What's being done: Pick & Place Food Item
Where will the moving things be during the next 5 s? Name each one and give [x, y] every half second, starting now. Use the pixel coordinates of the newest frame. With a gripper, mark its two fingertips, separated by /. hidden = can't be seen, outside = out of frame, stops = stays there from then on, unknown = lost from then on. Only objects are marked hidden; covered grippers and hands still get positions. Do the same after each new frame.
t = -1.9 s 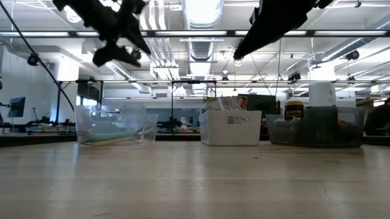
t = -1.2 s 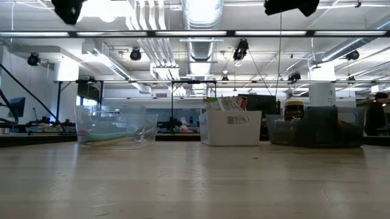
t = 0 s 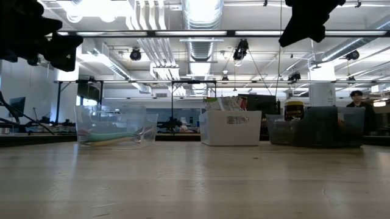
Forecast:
robot's left gripper: [81, 39]/[60, 26] [82, 47]/[61, 38] stops
robot's right gripper: [280, 43]/[281, 46] [287, 45]/[289, 48] [273, 52]/[277, 54] [266, 59]/[270, 60] [267, 75]/[272, 76] [277, 89]/[292, 90] [295, 102]/[314, 100] [298, 111]/[315, 108] [298, 113]/[314, 110] [298, 110]/[310, 109] [298, 115]/[308, 115]

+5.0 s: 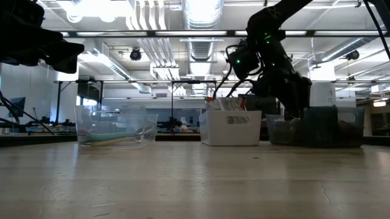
robot's right gripper: [298, 115]/[308, 115] [300, 117]/[307, 116] [305, 117]/[308, 117] [310, 118]/[310, 118] [310, 115]/[310, 115] [303, 110]/[303, 110] [303, 112]/[303, 112] [298, 113]/[301, 113] [300, 118]/[308, 118] [303, 127]/[310, 127] [303, 126]/[303, 126]

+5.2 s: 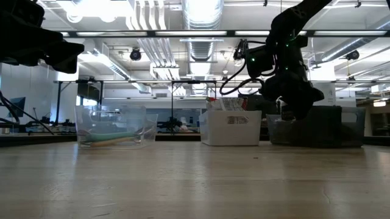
orange taco seasoning packet: [327, 129] [318, 123] [301, 114] [294, 110] [291, 110] [292, 115] [292, 115] [294, 114] stops
robot's right gripper: [303, 126]/[303, 126] [298, 116]/[298, 116] [289, 105]/[289, 105] [289, 98]/[289, 98] [286, 98]/[287, 98] [291, 103]/[291, 103] [293, 105]/[293, 105] [293, 99]/[293, 100] [295, 104]/[296, 104] [290, 99]/[302, 108] [288, 96]/[300, 106]

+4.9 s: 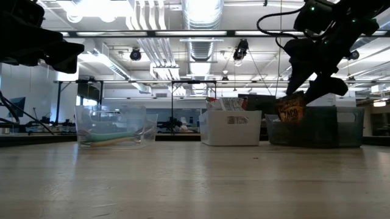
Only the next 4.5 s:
robot's right gripper: [288, 96]/[300, 107] [288, 75]/[299, 85] [298, 58]/[310, 71] [311, 17]/[304, 35] [311, 28]/[304, 48] [309, 47]/[300, 62] [306, 72]/[297, 75] [306, 74]/[297, 80] stops

